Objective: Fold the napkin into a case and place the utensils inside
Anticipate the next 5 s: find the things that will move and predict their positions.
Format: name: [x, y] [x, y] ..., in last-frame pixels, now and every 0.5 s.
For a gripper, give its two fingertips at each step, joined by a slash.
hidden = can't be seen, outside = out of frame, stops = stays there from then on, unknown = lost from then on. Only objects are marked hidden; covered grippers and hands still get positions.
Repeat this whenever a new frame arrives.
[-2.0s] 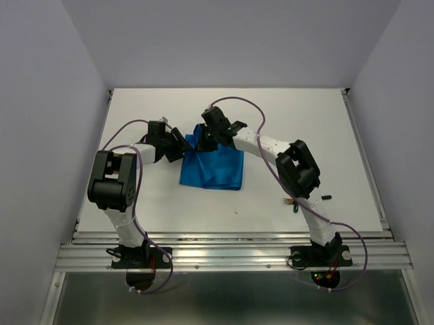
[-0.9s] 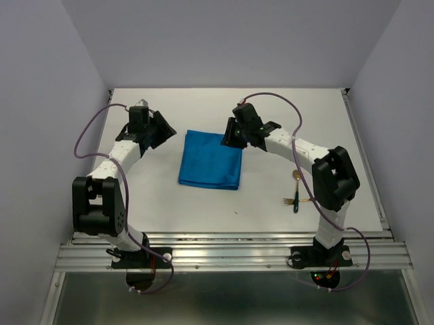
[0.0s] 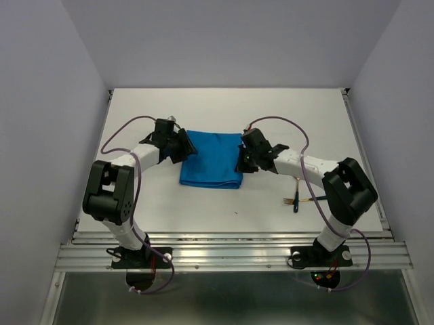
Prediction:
blue napkin: [212, 160] [212, 159] [212, 159] [212, 159] [212, 161] [215, 167] [218, 172] stops
robot's left gripper: [188, 158]/[197, 152] [190, 168]/[200, 163] [191, 139]/[201, 134] [191, 135]/[201, 130] [187, 139]/[197, 134] [183, 157]/[193, 152] [169, 151]/[180, 145] [170, 166]/[174, 164] [173, 167]/[176, 164] stops
robot's right gripper: [235, 170]/[235, 170] [239, 182]/[239, 182] [240, 135]/[240, 135] [242, 134]/[242, 134] [241, 140]/[241, 140] [236, 173]/[236, 173] [243, 161]/[243, 161] [215, 181]/[219, 179] [209, 188]/[214, 185] [206, 197]/[212, 193] [206, 203]/[212, 199]

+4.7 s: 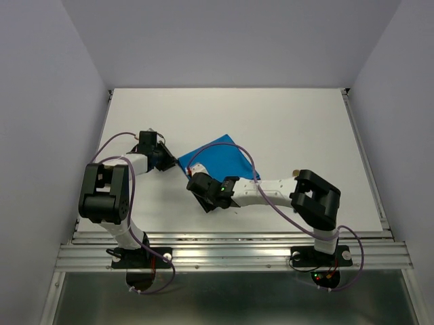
robot's left gripper: [175, 164]/[177, 161] [175, 164]/[178, 161] [175, 164]/[178, 161] [175, 164]/[178, 161] [175, 164]/[178, 162] [175, 165]/[178, 163] [174, 163]/[177, 161] [172, 160]/[175, 158] [172, 160]/[175, 158] [172, 158]/[176, 156] [177, 155]/[180, 153]
robot's right gripper: [206, 202]/[212, 198] [206, 199]/[210, 195] [206, 198]/[209, 195] [207, 198]/[207, 198] [207, 188]/[207, 188] [207, 163]/[207, 163] [213, 150]/[213, 150] [220, 144]/[220, 144] [221, 134]/[221, 134] [224, 137]/[224, 137] [226, 136]/[226, 136]

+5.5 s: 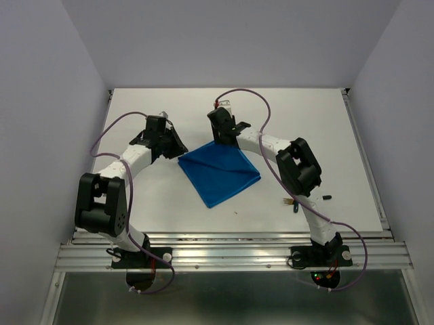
robot's left gripper: [184, 152]/[187, 150] [192, 150]/[196, 148] [191, 152]/[195, 150] [188, 152]/[192, 151] [204, 152]/[208, 151] [203, 159]/[207, 158] [198, 148]/[202, 147] [185, 154]/[190, 152] [183, 156]/[187, 155] [188, 160]/[192, 159] [188, 162]/[192, 160]
robot's right gripper: [222, 136]/[231, 135] [232, 141]/[233, 141] [244, 162]/[244, 162] [247, 163]/[247, 163] [239, 153]/[239, 153] [240, 165]/[240, 165] [245, 160]/[245, 160] [251, 170]/[251, 170] [253, 166]/[253, 166] [254, 170]/[254, 170] [254, 171]/[254, 171]

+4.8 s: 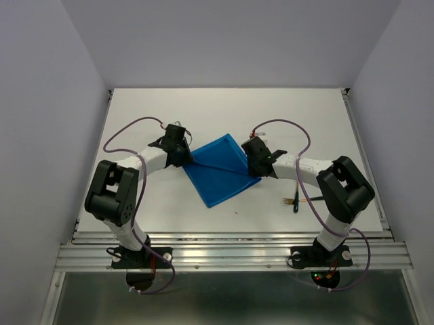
blue napkin: [219, 170] [219, 170] [219, 170] [219, 170] [219, 170] [219, 169] [210, 176] stops
robot's left gripper: [188, 162]/[192, 161] [188, 155]/[192, 153] [189, 156]/[193, 154] [188, 150]/[192, 149] [187, 158]/[191, 157] [186, 159]/[190, 157] [190, 137]/[194, 136] [198, 134]/[202, 133] [192, 145]/[196, 143] stops
robot's right gripper: [254, 171]/[254, 171] [254, 171]/[254, 171] [254, 171]/[254, 171] [254, 171]/[254, 171] [254, 171]/[254, 171] [254, 172]/[254, 172] [240, 189]/[240, 189] [238, 155]/[244, 155] [231, 152]/[237, 152] [233, 152]/[233, 152] [235, 145]/[235, 145]

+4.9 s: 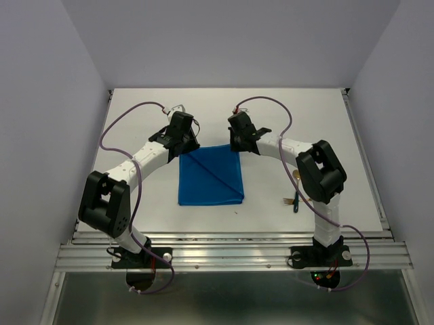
robot's left gripper: [192, 146]/[197, 145] [193, 147]/[197, 145] [194, 150]/[198, 148] [188, 150]/[192, 149] [188, 151]/[192, 150] [187, 141]/[191, 140] [197, 146]/[203, 145] [193, 148]/[200, 146] [205, 161]/[219, 160] [228, 187]/[240, 192] [226, 195]/[235, 199]
robot's right gripper: [235, 146]/[235, 146] [235, 145]/[235, 145] [238, 148]/[242, 147] [239, 177]/[239, 177] [236, 182]/[236, 182] [240, 189]/[240, 189] [248, 178]/[248, 178] [239, 191]/[239, 191] [258, 182]/[258, 182] [260, 180]/[265, 181] [259, 178]/[264, 180]

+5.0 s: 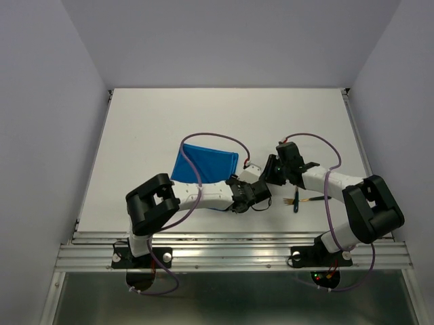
blue napkin: [204, 177] [205, 177] [198, 173] [196, 172] [197, 172] [197, 173] [202, 172] [216, 170] [242, 161] [286, 144] [289, 141]
robot's left gripper: [226, 194]/[236, 198] [225, 197]/[230, 199] [224, 192]/[224, 192] [220, 189]/[220, 189] [221, 188]/[221, 188] [221, 188]/[221, 188] [221, 188]/[221, 188] [234, 176]/[234, 176] [261, 170]/[261, 170] [302, 157]/[302, 157] [303, 142]/[303, 142]
robot's right gripper: [259, 178]/[264, 180] [259, 179]/[264, 181] [246, 177]/[257, 181] [227, 170]/[237, 176] [219, 161]/[226, 166] [223, 159]/[224, 160] [224, 159]/[224, 159] [233, 144]/[233, 144] [260, 138]/[260, 138] [290, 116]/[290, 116] [287, 105]/[287, 105]

